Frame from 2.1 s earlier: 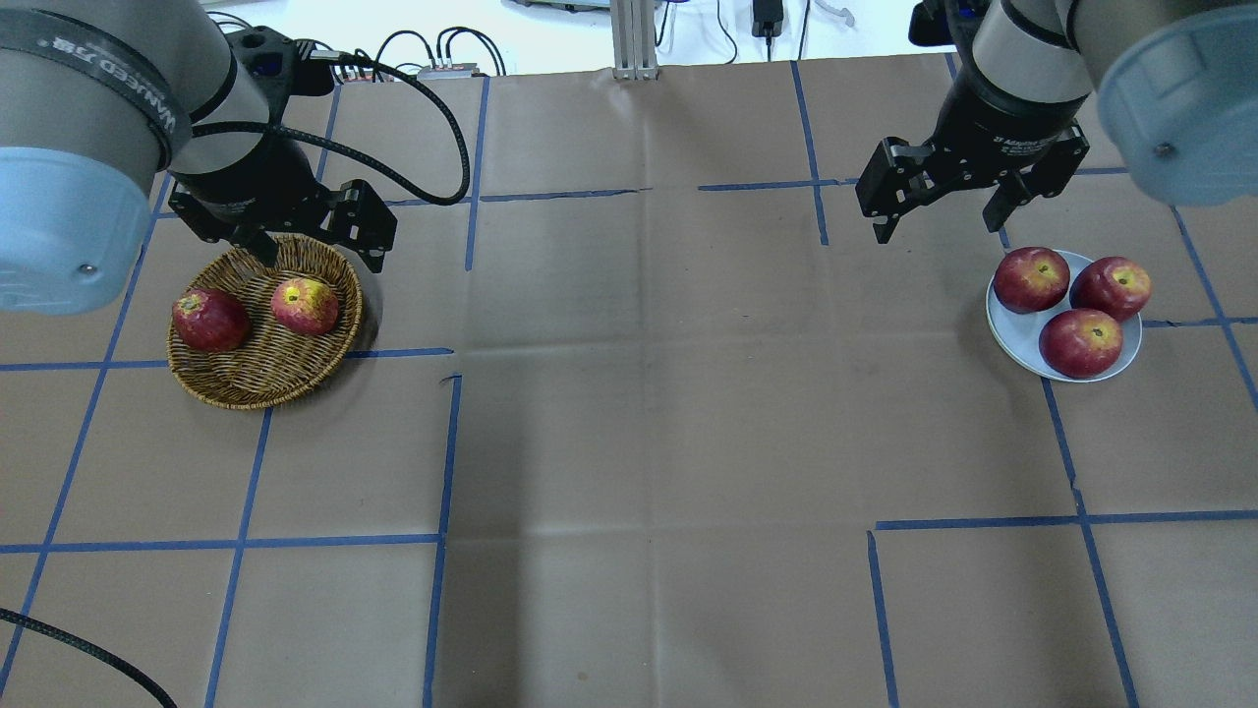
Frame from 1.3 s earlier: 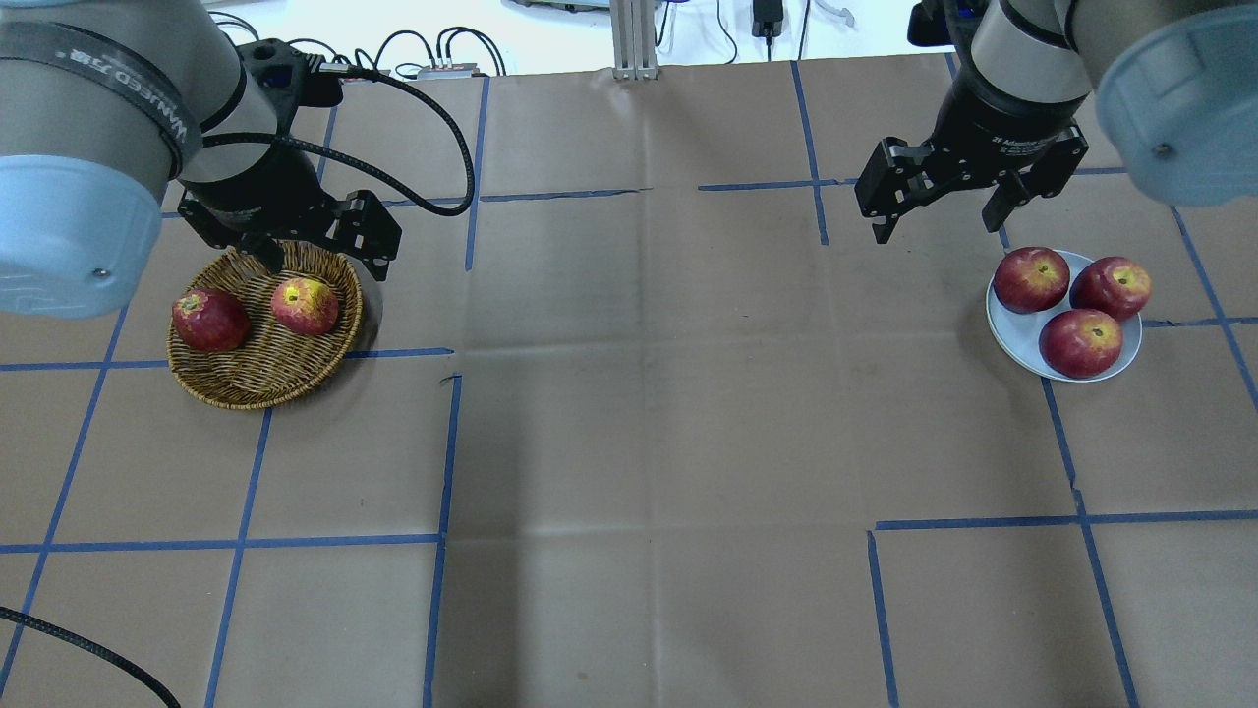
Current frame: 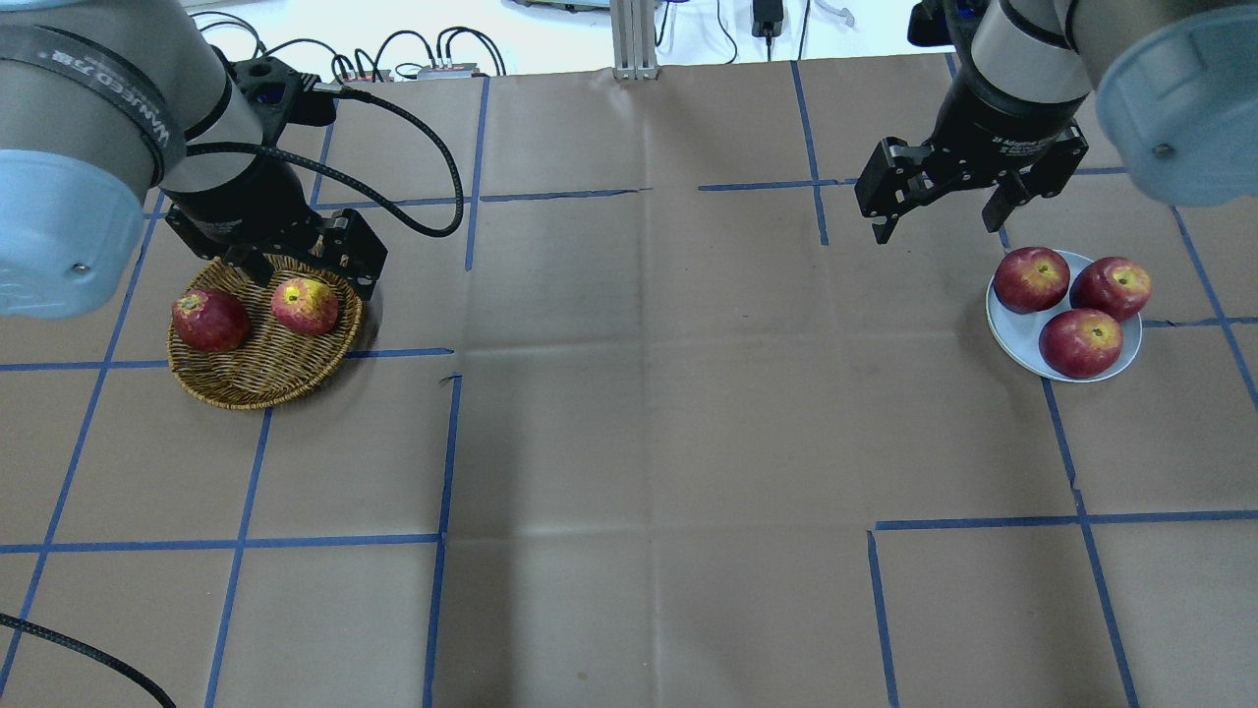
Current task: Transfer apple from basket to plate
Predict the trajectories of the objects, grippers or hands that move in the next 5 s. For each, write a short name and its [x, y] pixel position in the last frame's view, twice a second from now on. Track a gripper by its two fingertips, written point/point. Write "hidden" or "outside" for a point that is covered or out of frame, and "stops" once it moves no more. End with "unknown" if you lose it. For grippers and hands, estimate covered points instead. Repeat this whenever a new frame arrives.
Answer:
red-yellow apple: [305, 305] [305, 305] [305, 305] [305, 305] [305, 302] [311, 273] [427, 261] [533, 279] [601, 315] [634, 331] [641, 334]
robot's left gripper: [272, 279]/[365, 291] [239, 285]/[323, 299] [232, 288]/[306, 299] [252, 298]/[313, 310] [277, 316]/[323, 324] [289, 283]/[324, 290] [395, 257]/[433, 263] [532, 299]/[570, 303] [591, 330]/[629, 335] [612, 342]/[650, 347] [601, 335]/[664, 344]

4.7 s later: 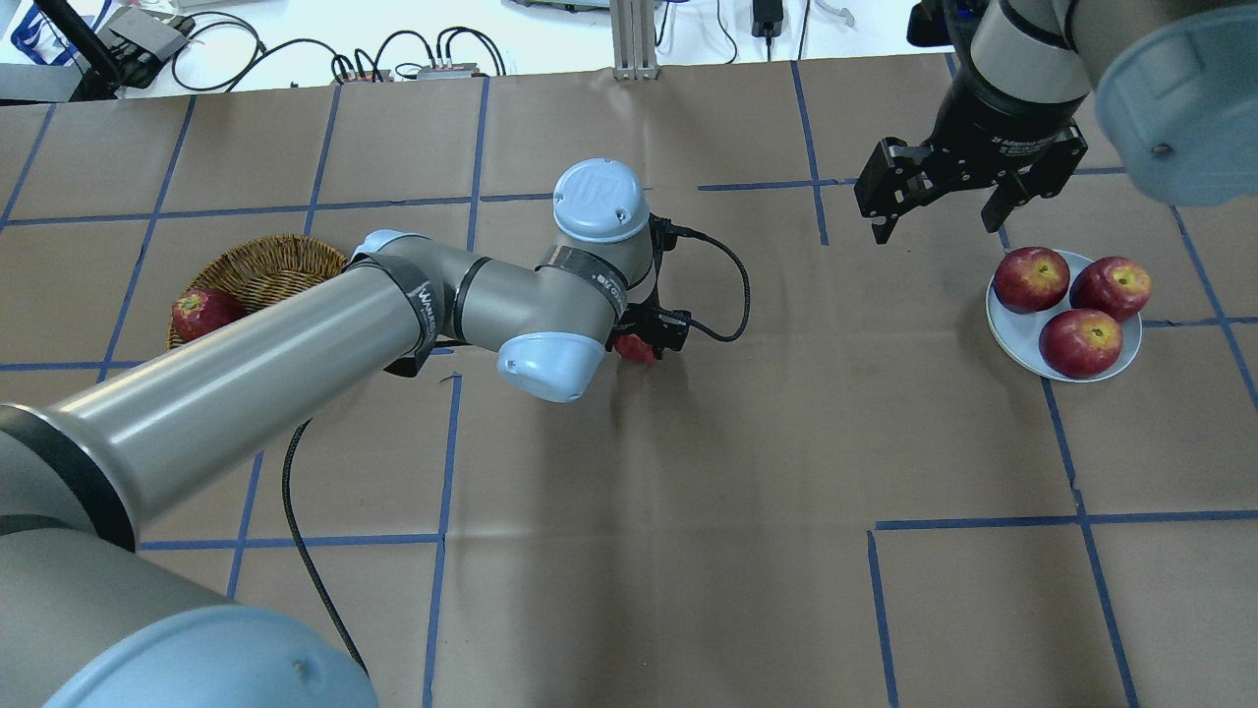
red-yellow apple: [641, 334] [641, 334] [641, 334] [641, 334] [641, 334] [641, 334] [641, 334] [641, 334] [645, 336] [655, 321] [744, 258]
robot's left gripper: [612, 343]/[655, 350] [587, 323]/[655, 334] [462, 287]/[545, 298] [269, 316]/[372, 321] [248, 325]/[355, 326] [263, 318]/[367, 324] [266, 309]/[369, 318] stops
robot's right gripper: [881, 234]/[982, 224] [883, 230]/[983, 221] [884, 224]/[986, 214] [851, 231]/[949, 220] [700, 267]/[786, 258] [629, 320]/[705, 314] [620, 338]/[690, 333] [611, 324]/[680, 321] [615, 332]/[680, 328] [632, 324]/[673, 322] [698, 259]/[742, 256]

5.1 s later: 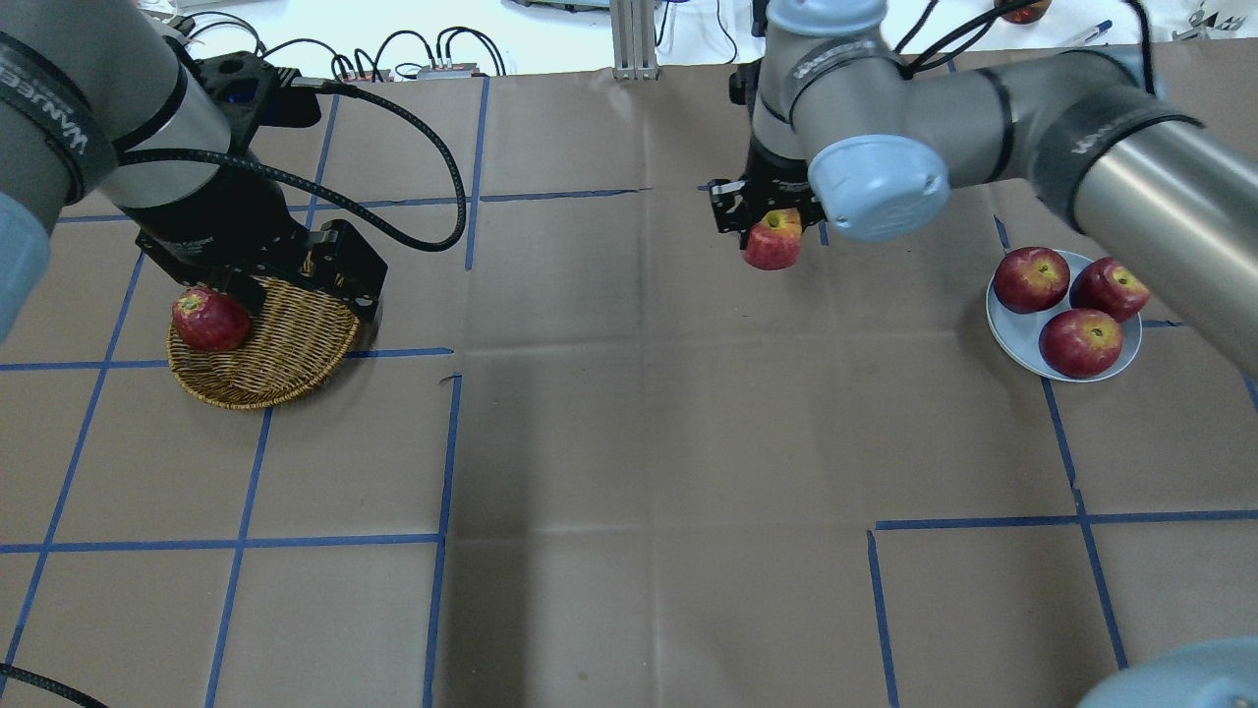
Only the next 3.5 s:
red-yellow apple: [773, 238] [961, 218] [1093, 236] [1109, 266] [1099, 276] stops
robot's right gripper: [743, 242]/[789, 238] [927, 214]/[972, 202] [1078, 244]/[1117, 227] [1080, 274]/[1117, 258] [1074, 284]/[1112, 268] [1082, 250]/[1150, 223] [1017, 204]/[1102, 186] [920, 235]/[1018, 223]

